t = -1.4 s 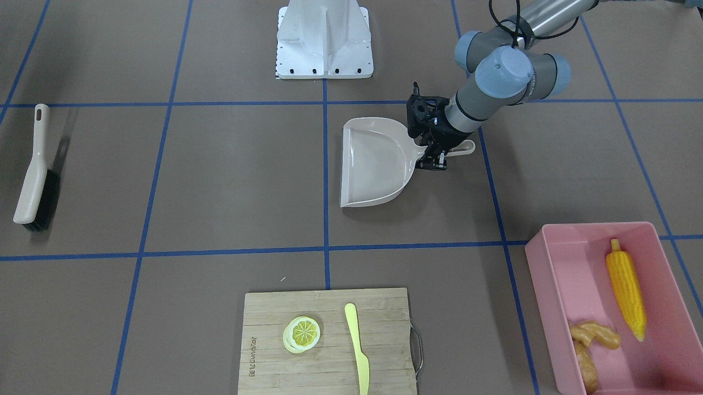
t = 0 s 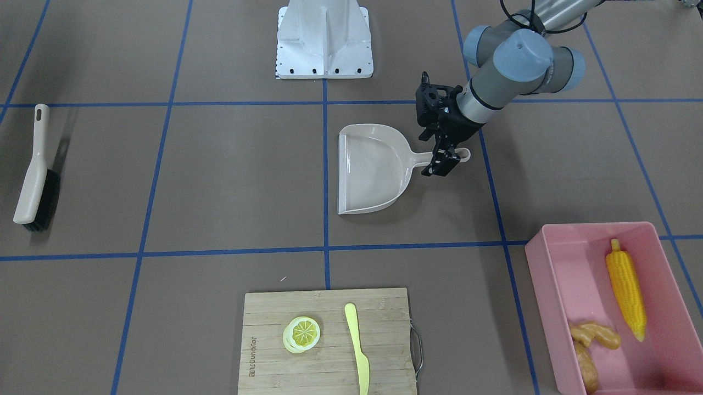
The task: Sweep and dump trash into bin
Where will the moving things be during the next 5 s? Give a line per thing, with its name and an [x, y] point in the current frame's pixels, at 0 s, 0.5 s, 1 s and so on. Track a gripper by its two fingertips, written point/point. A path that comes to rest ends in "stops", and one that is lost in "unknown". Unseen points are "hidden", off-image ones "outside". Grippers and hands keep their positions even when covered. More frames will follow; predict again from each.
robot's left gripper: [424, 175]/[421, 142] [471, 187]/[460, 154] [557, 213]/[529, 180] [659, 210]/[616, 179] outside/[690, 145] outside outside outside outside outside outside

